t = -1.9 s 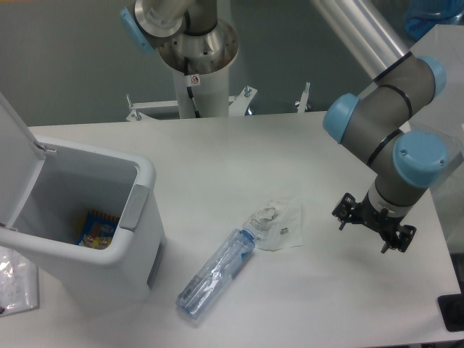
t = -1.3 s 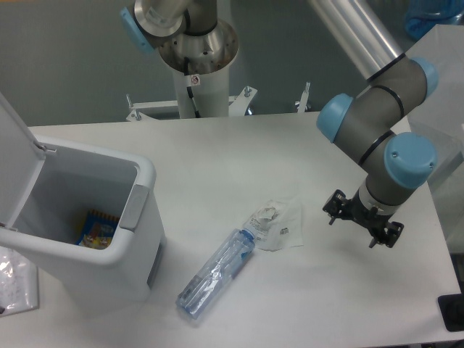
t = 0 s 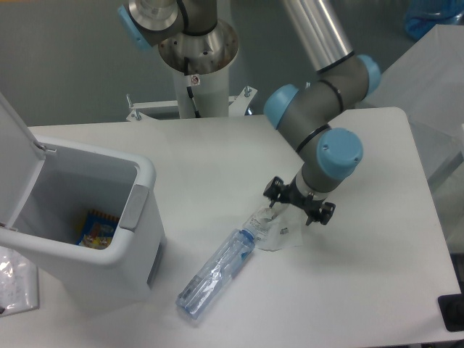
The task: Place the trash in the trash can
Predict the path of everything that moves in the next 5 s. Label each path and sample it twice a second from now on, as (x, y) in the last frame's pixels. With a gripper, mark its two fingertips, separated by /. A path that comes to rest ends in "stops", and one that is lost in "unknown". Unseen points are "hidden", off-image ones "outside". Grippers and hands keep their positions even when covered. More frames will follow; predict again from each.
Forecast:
clear plastic wrapper: (278, 225) (276, 234) (276, 239) (284, 249) (252, 244) (157, 209) (102, 202) (102, 233) (106, 234) stops
gripper: (304, 220)/(270, 203) (301, 232)/(267, 218) (289, 226)/(289, 226) (300, 238)/(300, 238) (264, 229)/(264, 229) (183, 196)/(183, 196) (88, 171)/(79, 165) (102, 176)/(57, 142) (223, 221)/(175, 197) (272, 279)/(230, 265) (233, 295)/(194, 280)

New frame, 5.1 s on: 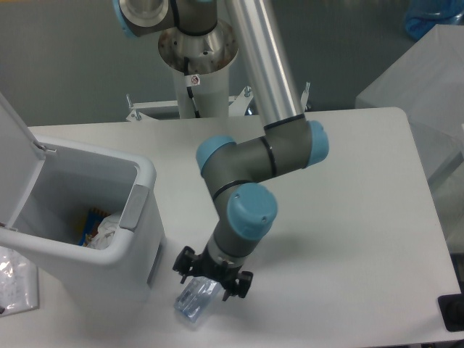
clear blue plastic bottle: (215, 276) (215, 277) (214, 281) (216, 285) (221, 289) (194, 271) (119, 222) (65, 191) (51, 209) (63, 227) (64, 228)
gripper: (223, 295)/(185, 279) (218, 307)/(180, 291) (210, 307)/(187, 297) (207, 310)/(198, 306) (224, 308)/(214, 304) (192, 298)/(179, 290) (92, 231)/(79, 218) (8, 188)/outside (18, 211)/outside (78, 221)/(40, 174) (260, 250)/(209, 221)

